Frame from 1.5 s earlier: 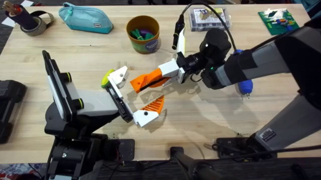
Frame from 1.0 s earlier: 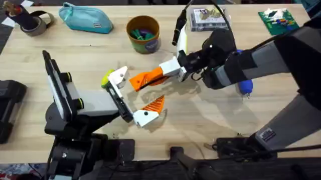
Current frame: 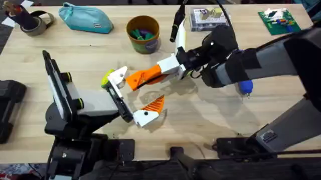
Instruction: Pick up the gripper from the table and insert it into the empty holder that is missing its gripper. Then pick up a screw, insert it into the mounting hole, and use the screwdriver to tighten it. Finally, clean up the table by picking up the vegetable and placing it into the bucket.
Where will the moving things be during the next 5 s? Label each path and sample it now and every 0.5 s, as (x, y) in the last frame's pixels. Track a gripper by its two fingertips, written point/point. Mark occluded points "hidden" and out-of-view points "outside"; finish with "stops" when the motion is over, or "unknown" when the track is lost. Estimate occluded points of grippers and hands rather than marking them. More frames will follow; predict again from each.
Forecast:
orange gripper finger with black pad: (140, 80) (139, 79) (139, 78) (139, 78) (137, 78) (135, 78) (134, 77) (134, 76) (134, 77) stops
robot's right gripper: (146, 79)/(146, 79) (146, 78)/(146, 78) (145, 77)/(145, 77) (145, 77)/(145, 77) (143, 78)/(143, 78) (140, 77)/(140, 77) (138, 75)/(138, 75) (137, 75)/(137, 75) (137, 78)/(137, 78) stops

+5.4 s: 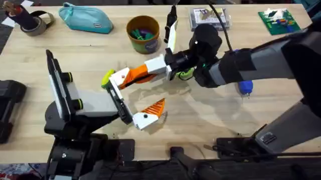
robot's right gripper: (134, 78)/(134, 78) (136, 79)/(136, 79) (134, 78)/(134, 78) (134, 77)/(134, 77) (134, 77)/(134, 77) (133, 77)/(133, 77) (126, 73)/(131, 85) (128, 69)/(133, 82) (159, 43)/(158, 58) (170, 10)/(168, 26) (170, 6)/(178, 22)

